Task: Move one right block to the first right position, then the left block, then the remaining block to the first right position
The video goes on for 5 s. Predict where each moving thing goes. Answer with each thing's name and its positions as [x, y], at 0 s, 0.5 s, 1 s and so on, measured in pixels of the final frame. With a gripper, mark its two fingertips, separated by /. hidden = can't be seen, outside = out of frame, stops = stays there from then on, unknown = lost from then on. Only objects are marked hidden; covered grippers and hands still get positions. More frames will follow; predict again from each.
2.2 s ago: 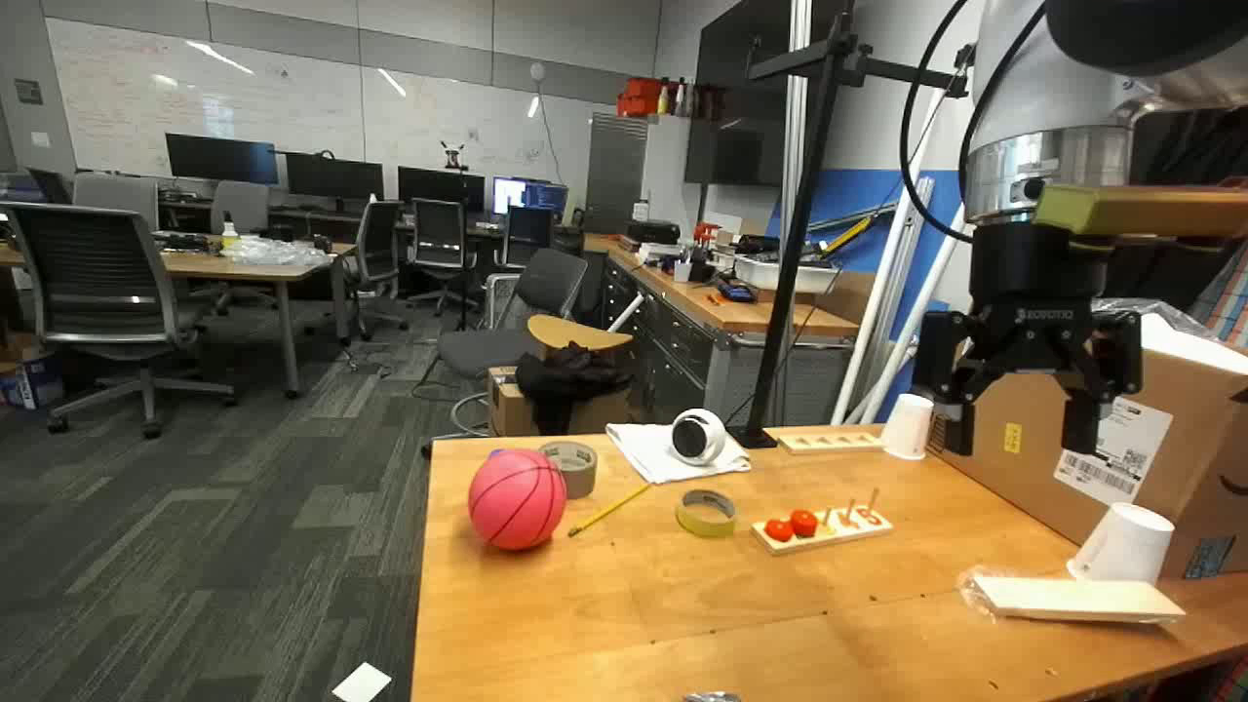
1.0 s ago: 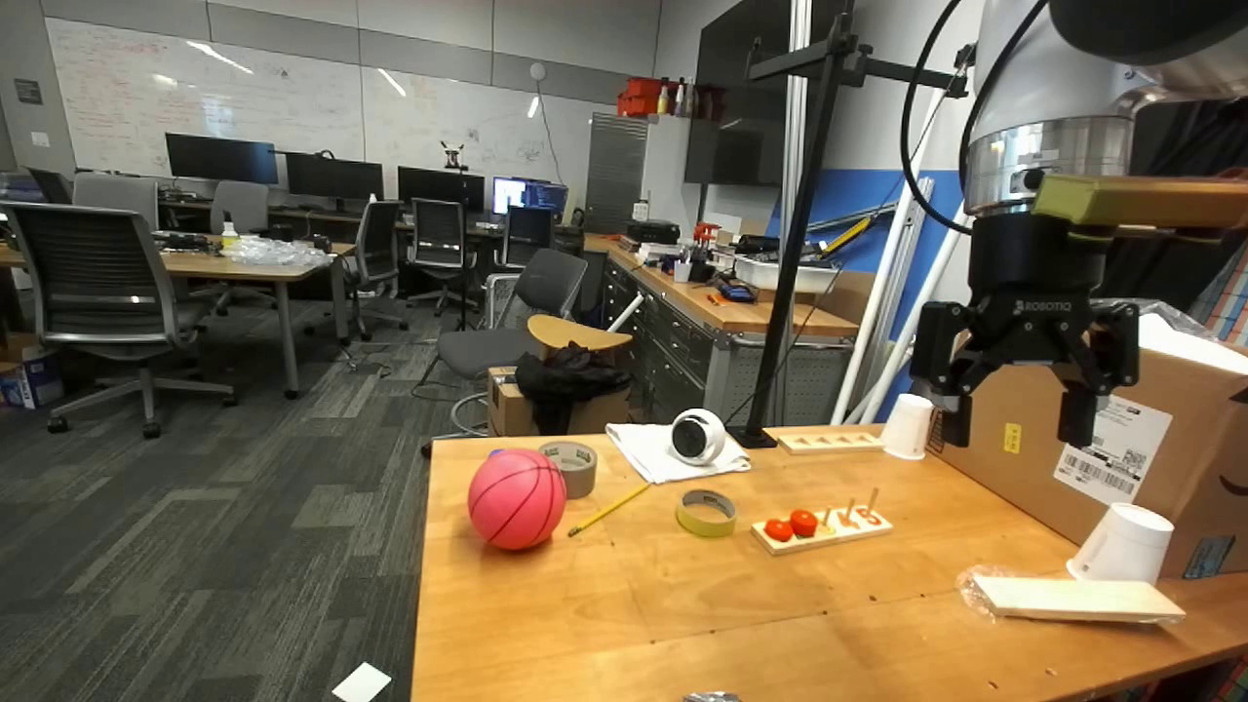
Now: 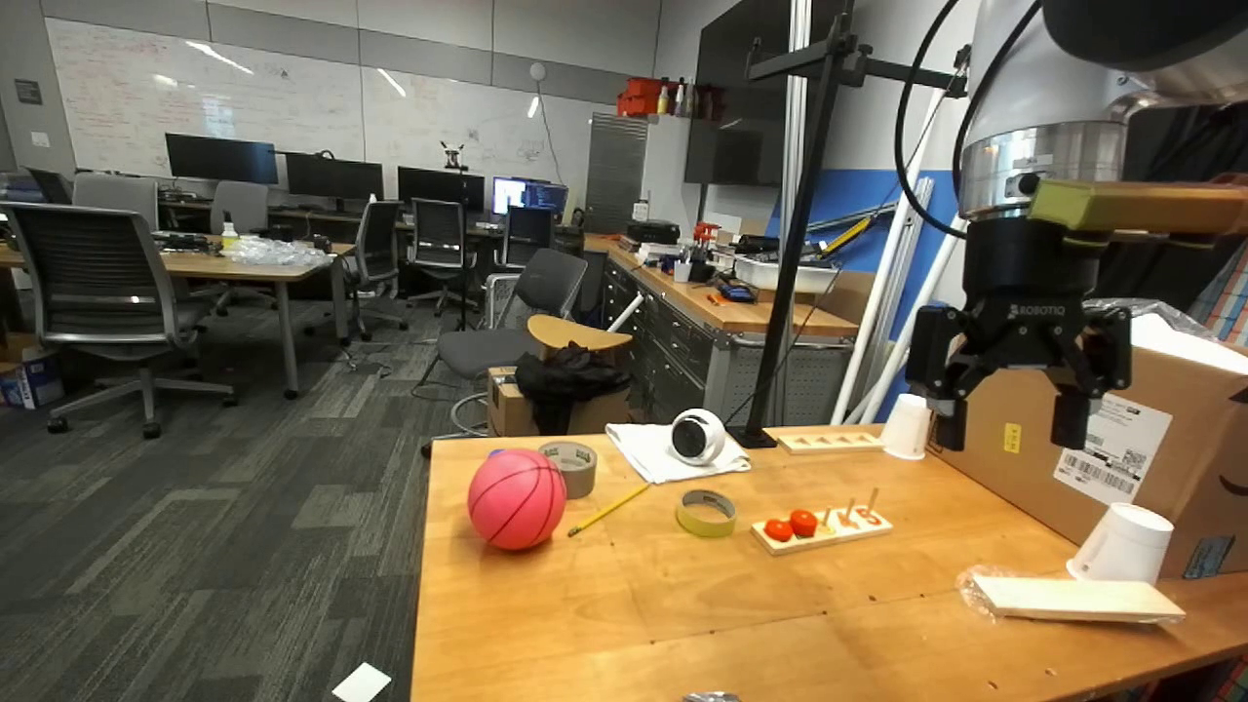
gripper: [1063, 444]/[955, 448] [873, 426]/[797, 439] [789, 424]/[745, 443] [784, 398]/[771, 422] [761, 430]/[774, 459] [766, 446]/[788, 474] [757, 446]/[784, 478] [770, 467]/[808, 496] [778, 477]/[817, 505] [771, 480]/[811, 508] [779, 489]/[818, 518]

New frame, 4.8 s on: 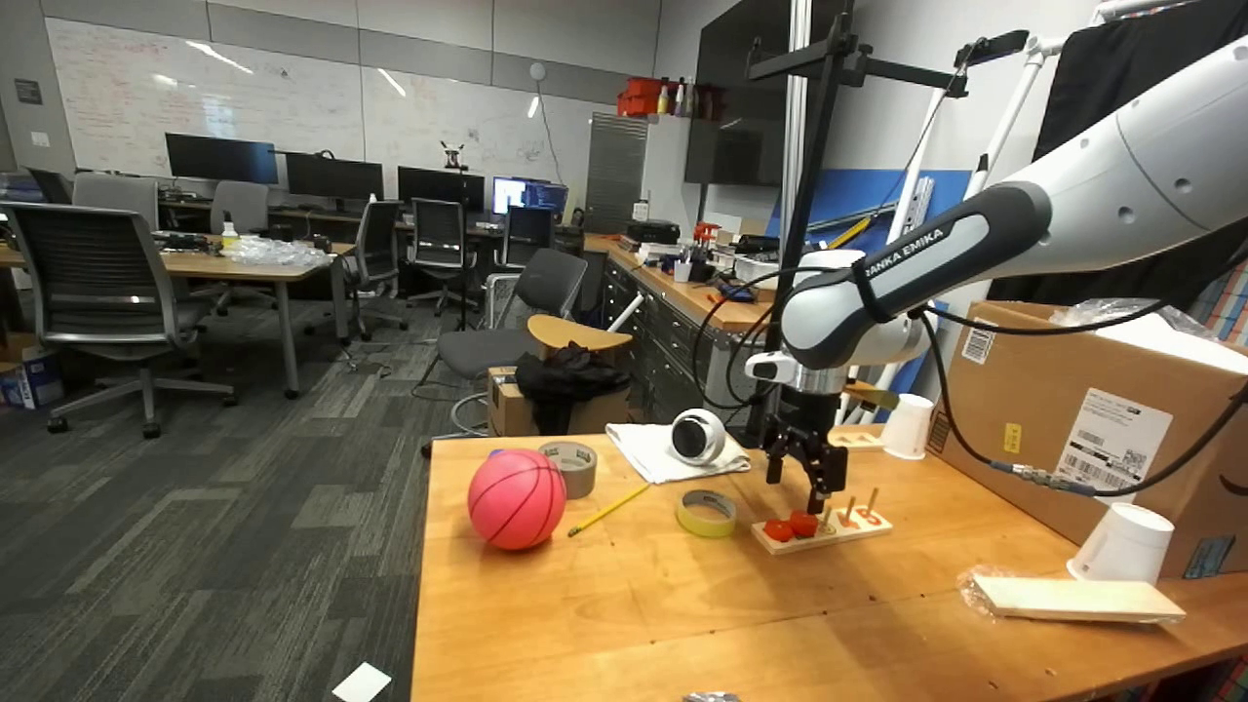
red ring block: [803, 519] [803, 519] [803, 519] [803, 519] [803, 519] [802, 517] [801, 517] [820, 493] [852, 470] [876, 467] [879, 475]
gripper: [775, 485]/[815, 513] [779, 495]/[818, 526] [780, 487]/[818, 521] [788, 489]/[824, 524] [787, 496]/[824, 531] [793, 510]/[814, 531] [795, 513]/[811, 529] [805, 488]/[820, 504] [862, 462]/[875, 476] [871, 464]/[884, 477] [877, 472]/[889, 486]

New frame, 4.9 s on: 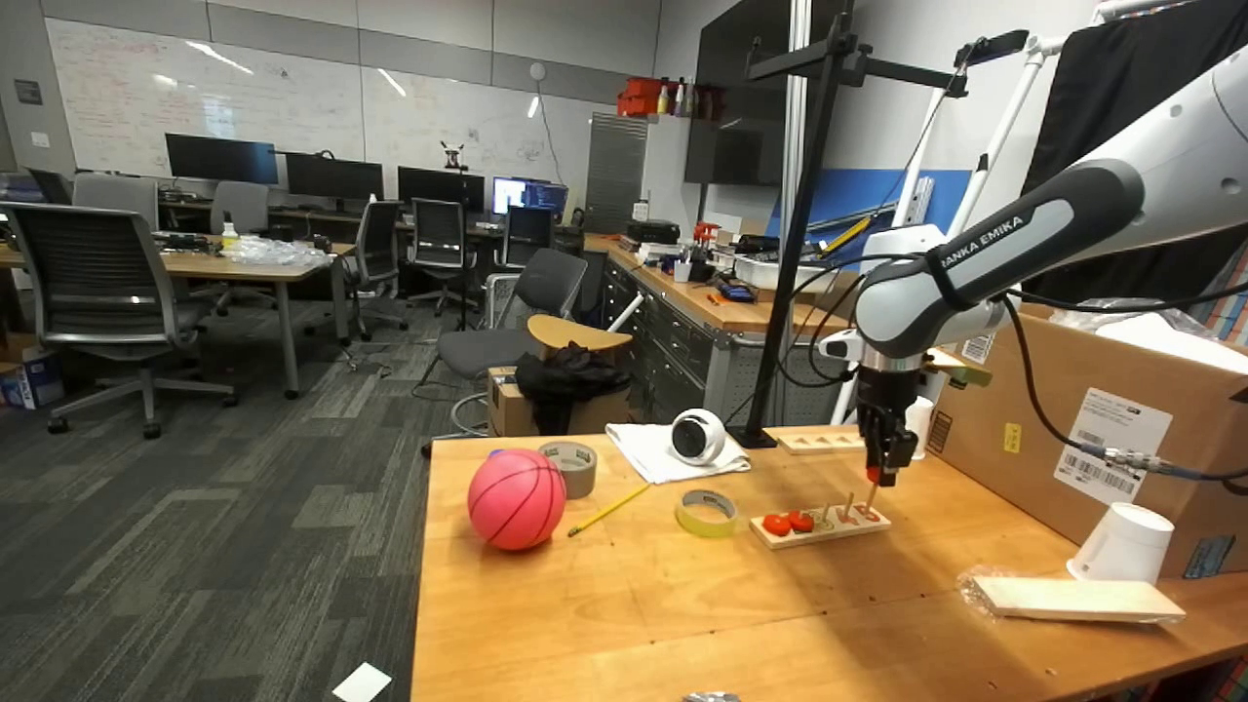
red ring block: [879, 474] [878, 481] [872, 478] [874, 478] [876, 480] [886, 485] [896, 491] [890, 515] stops
gripper: [876, 471]/[888, 485] [875, 480]/[885, 494] [868, 475]/[877, 489] [872, 475]/[881, 490] [874, 478]/[883, 492] [883, 481]/[892, 495] [895, 487]/[903, 502] [888, 482]/[905, 509] [818, 476]/[842, 510] [784, 489]/[810, 522] [782, 490]/[807, 523]

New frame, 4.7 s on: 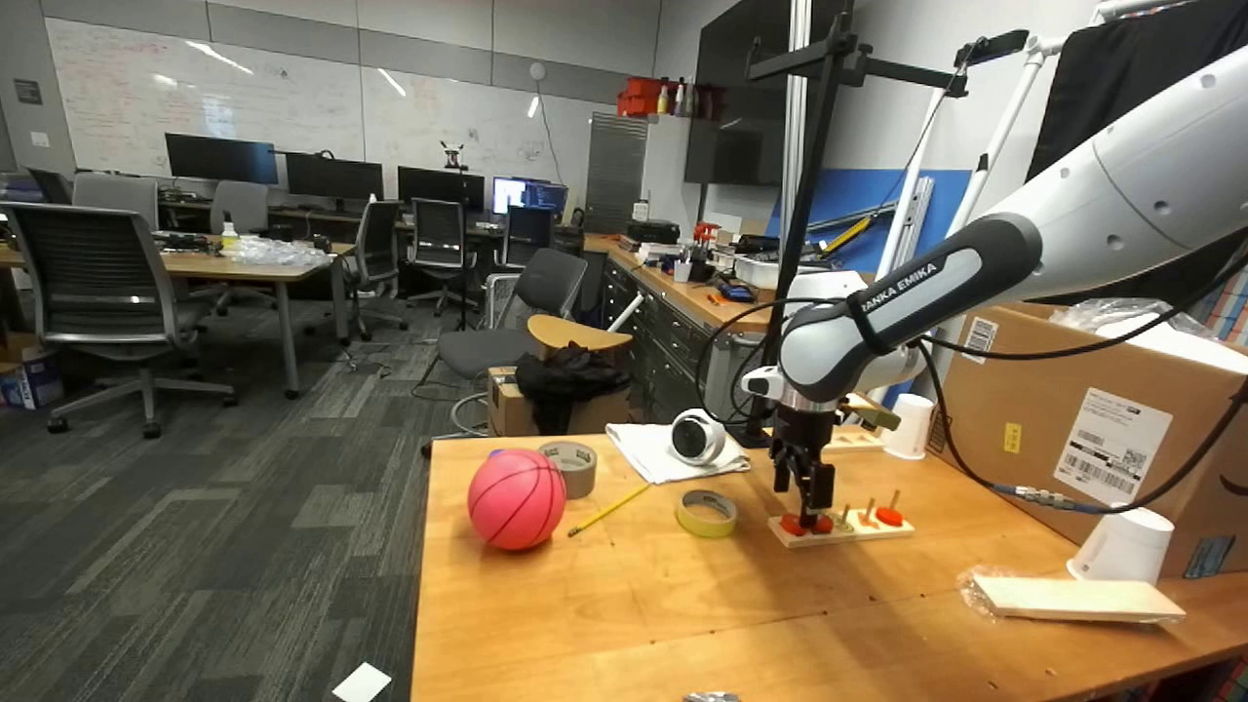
gripper: [783, 493]/[808, 526] [782, 490]/[807, 522] [786, 498]/[810, 529] [791, 503]/[815, 534] [795, 504]/[821, 535] [796, 511]/[822, 542] [801, 521]/[812, 535] [801, 522]/[812, 535] [801, 521]/[812, 535] [798, 518]/[814, 537] [771, 495]/[800, 530]

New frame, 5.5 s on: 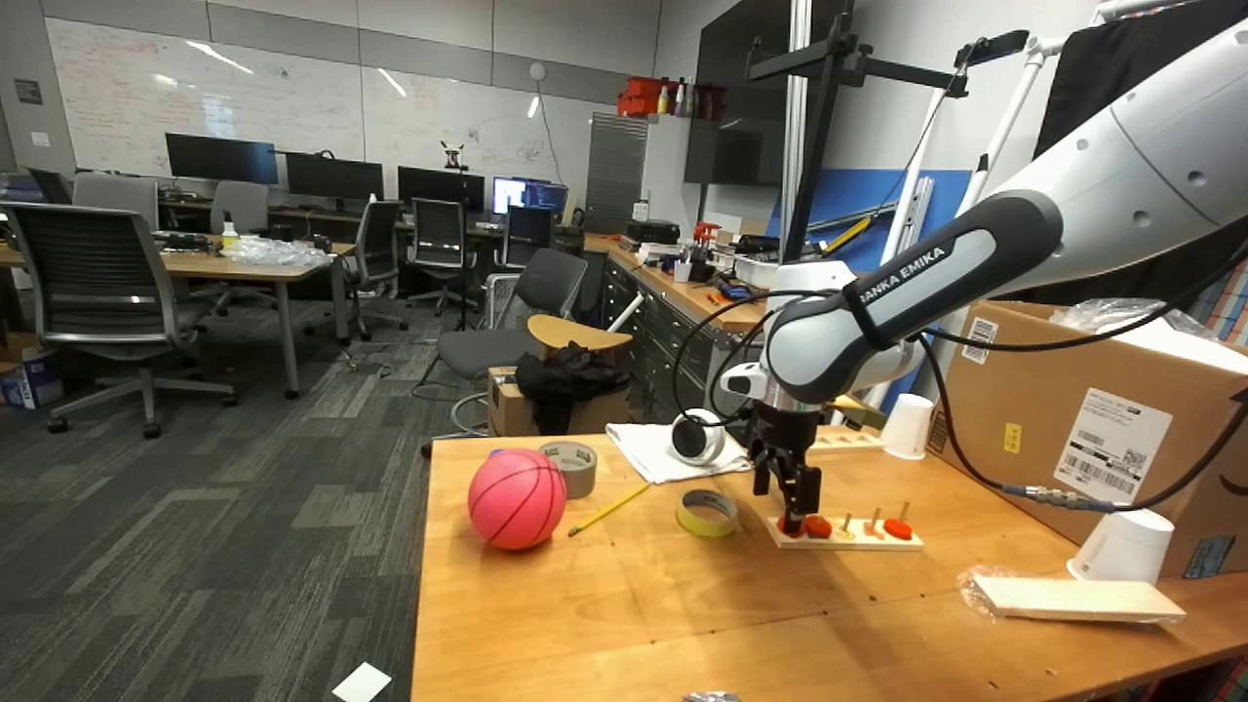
red ring block: [792, 526] [789, 524] [786, 521] [784, 515] [782, 508] [796, 499] [829, 487] [856, 465] [887, 484] [906, 501] [918, 515]
gripper: [762, 496]/[791, 532] [780, 504]/[809, 538] [789, 516]/[804, 535] [788, 516]/[801, 531] [786, 505]/[798, 520] [800, 497]/[812, 511] [835, 483]/[846, 496] [864, 461]/[873, 474] [896, 480]/[904, 493] [930, 507]/[938, 521] [928, 510]/[936, 526]

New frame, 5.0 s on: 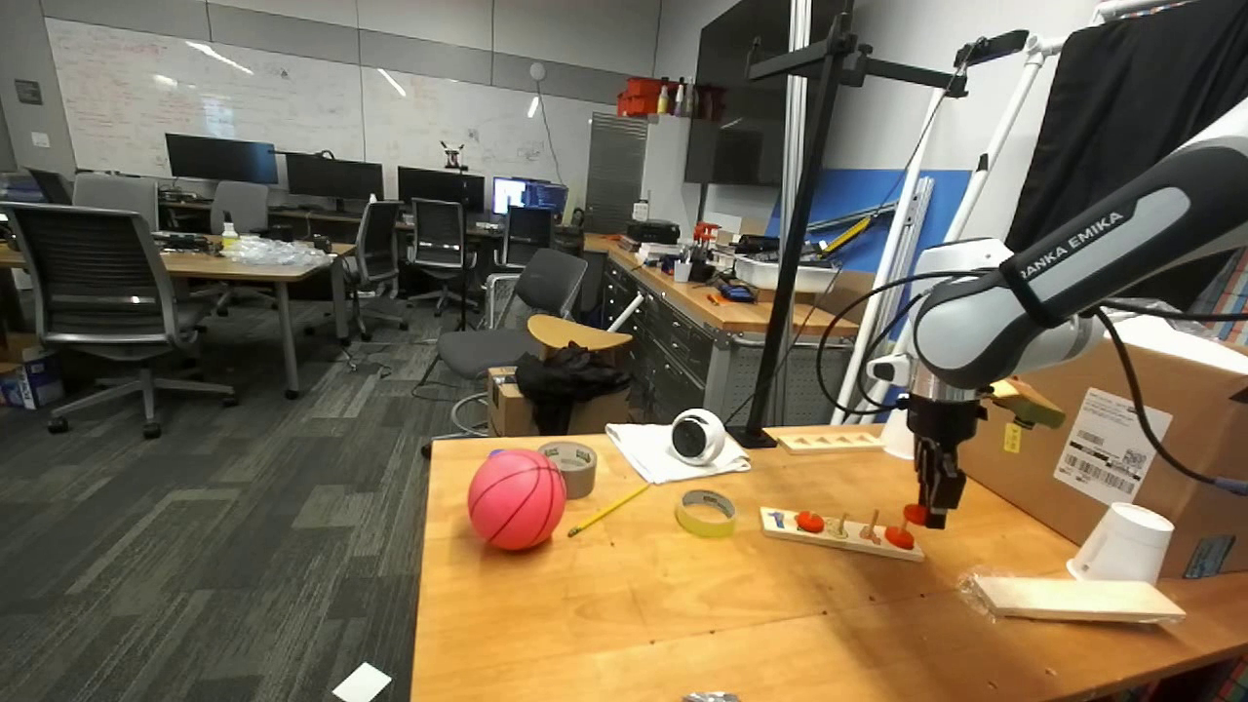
red ring block: [918, 515] [919, 510] [920, 501] [916, 502] [911, 503] [903, 501] [885, 491] [876, 480] [877, 474] [886, 481] [895, 488]
gripper: [928, 510]/[936, 526] [930, 506]/[937, 523] [932, 497]/[938, 513] [930, 501]/[934, 516] [927, 502]/[930, 517] [915, 499]/[917, 514] [896, 490]/[898, 503] [886, 477]/[887, 490] [889, 473]/[890, 486] [900, 480]/[901, 493] [912, 480]/[915, 494]

